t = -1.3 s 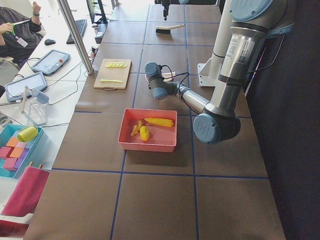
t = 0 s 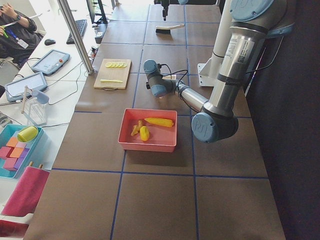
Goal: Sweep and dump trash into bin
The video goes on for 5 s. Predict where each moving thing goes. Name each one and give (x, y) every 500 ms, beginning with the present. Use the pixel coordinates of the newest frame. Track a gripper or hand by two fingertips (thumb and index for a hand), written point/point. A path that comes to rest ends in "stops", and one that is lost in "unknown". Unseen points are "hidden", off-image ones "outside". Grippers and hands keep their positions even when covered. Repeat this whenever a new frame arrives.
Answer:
hand on the left: (3, 28)/(5, 31) (3, 28)/(5, 31) (3, 28)/(5, 31) (3, 28)/(5, 31) (3, 28)/(5, 31) (3, 28)/(5, 31) (6, 28)/(7, 31) (8, 28)/(9, 31) (12, 28)/(14, 31) (17, 27)/(18, 31) (21, 26)/(23, 30)
hand on the right: (3, 11)/(2, 7) (1, 11)/(1, 7) (1, 10)/(1, 7) (1, 10)/(1, 7) (2, 10)/(1, 7) (2, 10)/(1, 7) (7, 12)/(5, 9) (12, 13)/(11, 11) (21, 11)/(20, 9) (30, 8)/(31, 7) (40, 4)/(42, 5)
robot's left gripper: (154, 90)/(166, 88) (151, 88)/(163, 85) (146, 88)/(158, 83) (139, 106)/(149, 95) (137, 131)/(143, 117) (140, 158)/(144, 142) (151, 175)/(152, 157) (151, 180)/(153, 162) (145, 169)/(147, 151) (142, 180)/(145, 162) (141, 185)/(144, 166)
robot's right gripper: (165, 21)/(167, 16) (165, 20)/(166, 16) (164, 16)/(164, 11) (164, 10)/(162, 6) (161, 8)/(160, 4) (160, 6)/(159, 2) (160, 5)/(160, 2) stops

